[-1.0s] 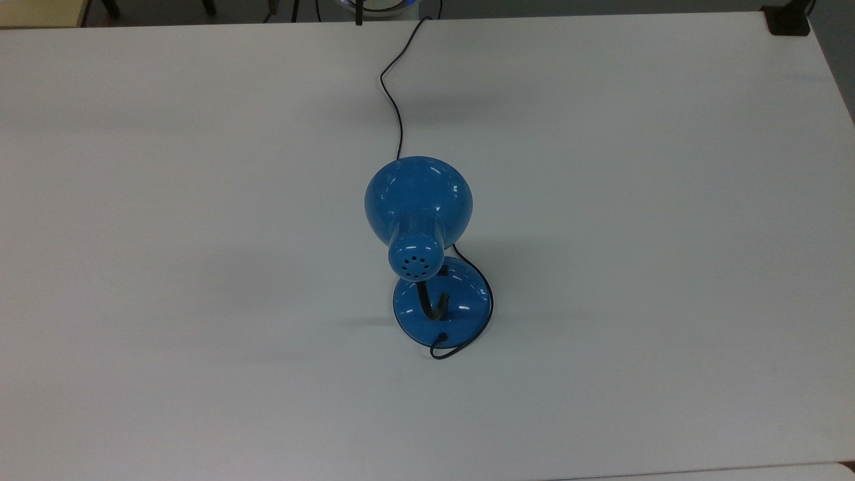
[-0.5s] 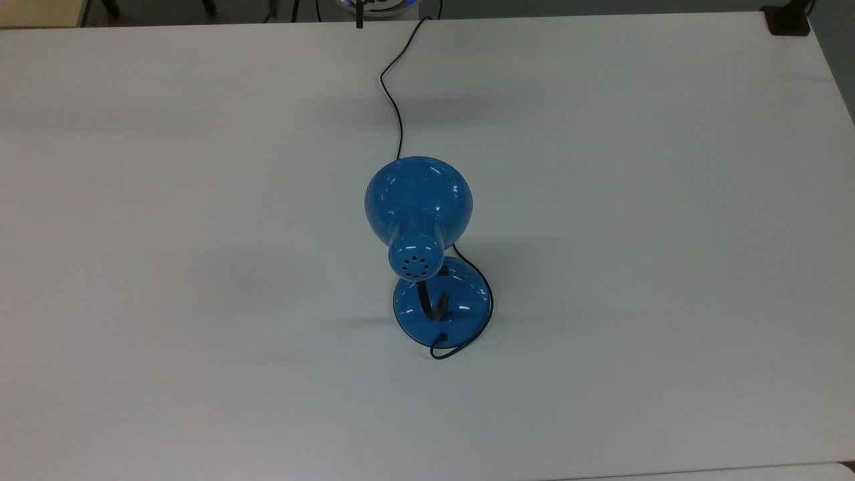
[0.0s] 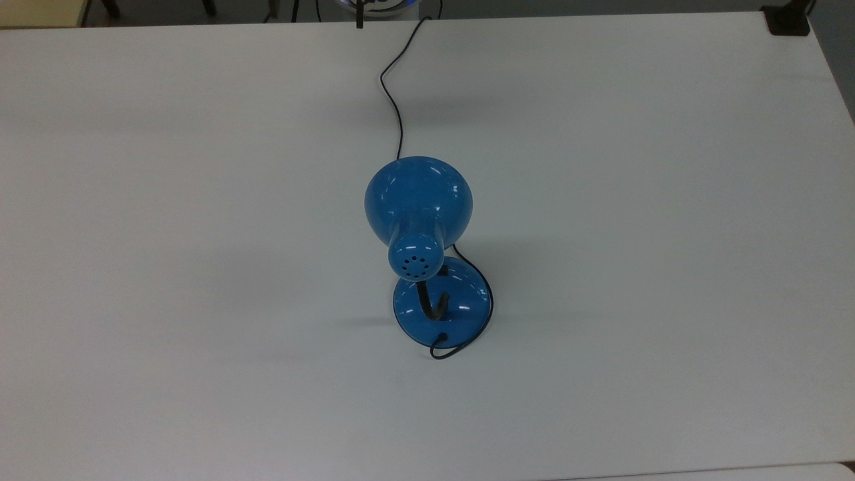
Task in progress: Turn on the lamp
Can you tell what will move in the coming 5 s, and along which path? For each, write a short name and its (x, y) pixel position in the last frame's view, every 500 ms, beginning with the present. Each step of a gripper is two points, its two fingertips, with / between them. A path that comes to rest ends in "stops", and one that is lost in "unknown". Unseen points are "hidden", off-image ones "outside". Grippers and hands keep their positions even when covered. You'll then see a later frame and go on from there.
gripper: (284, 22)/(355, 28) (309, 33)/(342, 33) (326, 34)/(327, 34) (343, 59)/(343, 59) (420, 138)/(421, 138) (452, 198)/(453, 198) (457, 232)/(458, 232) (463, 252)/(464, 252) (464, 264)/(465, 264) (458, 272)/(458, 272) (456, 277)/(456, 277)

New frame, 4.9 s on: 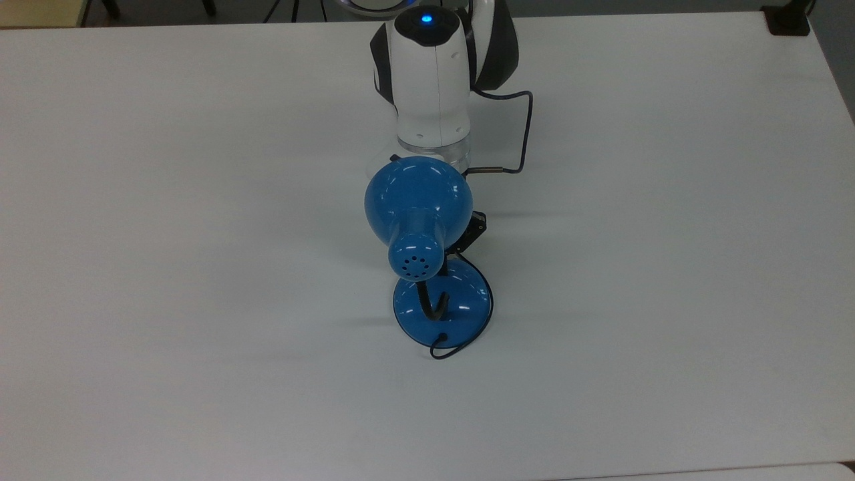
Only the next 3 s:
gripper: (456, 276)/(456, 276) (455, 281)/(456, 281) (452, 277)/(453, 277) (431, 182)/(432, 182) (391, 92)/(405, 93) (323, 47)/(389, 53) (321, 41)/(390, 47)

